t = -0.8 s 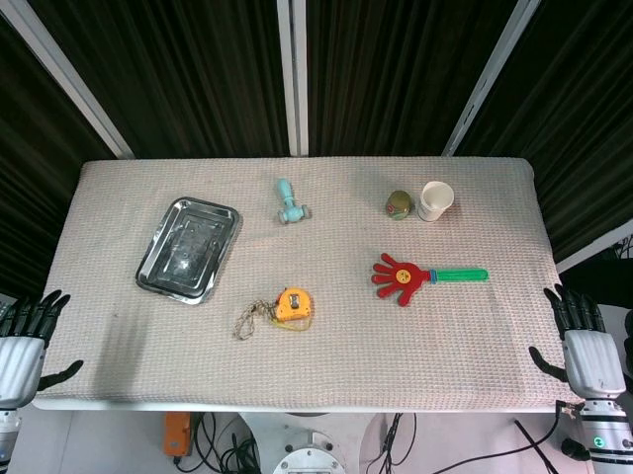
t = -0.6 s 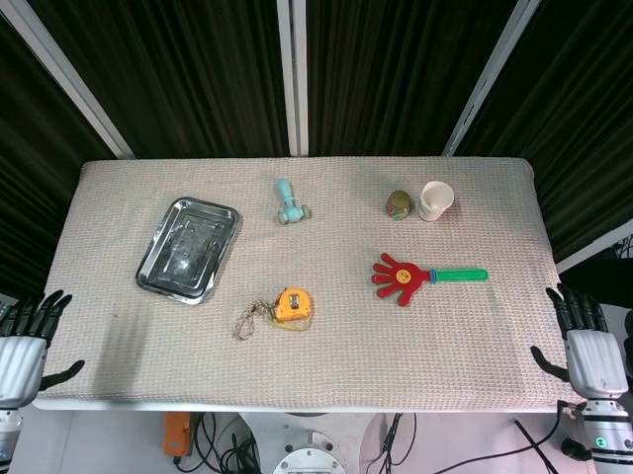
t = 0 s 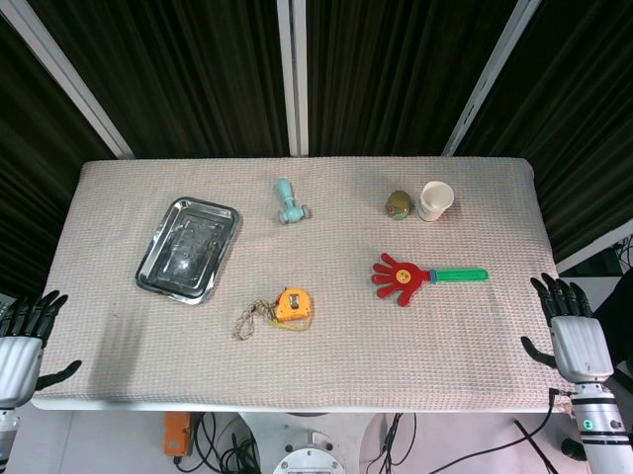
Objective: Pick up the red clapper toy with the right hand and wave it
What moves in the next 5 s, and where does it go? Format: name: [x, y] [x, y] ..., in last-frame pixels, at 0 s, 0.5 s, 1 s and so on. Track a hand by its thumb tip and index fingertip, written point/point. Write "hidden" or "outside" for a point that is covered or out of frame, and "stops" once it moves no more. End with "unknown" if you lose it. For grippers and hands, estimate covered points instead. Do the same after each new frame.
red hand-shaped clapper toy with green handle: [423, 277] [423, 277] [423, 277] [423, 277] [423, 277] [423, 278] [425, 276] [418, 273] [417, 272] [408, 271] [402, 253]
right robot hand: [522, 337]/[531, 278] [477, 303]/[474, 247] [438, 294]/[432, 244] [424, 284]/[415, 250] [423, 284]/[419, 264] [421, 284]/[418, 269] [424, 281]/[422, 268] [417, 277]/[415, 266] [415, 276]/[414, 263] [407, 276]/[408, 262] [407, 271]/[410, 248]

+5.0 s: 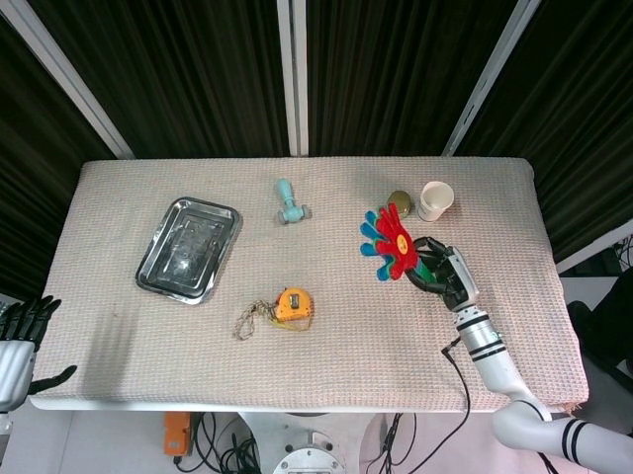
red hand-shaped clapper toy with green handle: [402, 253] [398, 253] [398, 268] [399, 257] [400, 243] [381, 275] [395, 278] [408, 249] [399, 253] [396, 273] [402, 278]
right robot hand: [407, 271]/[410, 248] [404, 271]/[405, 249] [399, 277]/[398, 260] [402, 269]/[402, 249] [407, 263]/[408, 239] [385, 281]/[383, 264] [395, 282]/[390, 269] [412, 276]/[411, 247] [408, 277]/[407, 246] [400, 282]/[397, 262] [401, 284]/[401, 269]

